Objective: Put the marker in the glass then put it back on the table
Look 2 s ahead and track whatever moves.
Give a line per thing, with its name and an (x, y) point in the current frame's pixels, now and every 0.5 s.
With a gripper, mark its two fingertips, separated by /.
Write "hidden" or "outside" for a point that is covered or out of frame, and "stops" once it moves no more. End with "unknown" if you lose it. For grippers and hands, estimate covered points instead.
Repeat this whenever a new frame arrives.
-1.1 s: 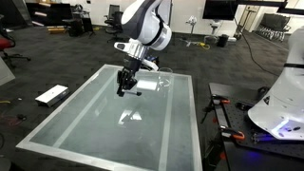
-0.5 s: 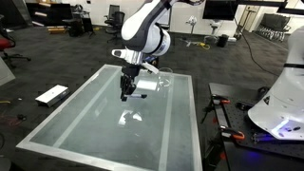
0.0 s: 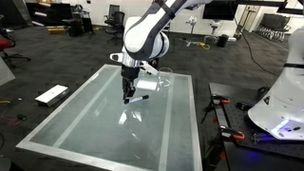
black and white marker: (137, 99) (139, 103) (142, 107) stops
gripper: (125, 99)/(127, 102) (124, 95)/(128, 103) (122, 88)/(124, 99) (123, 82)/(125, 94) (126, 76)/(128, 89)

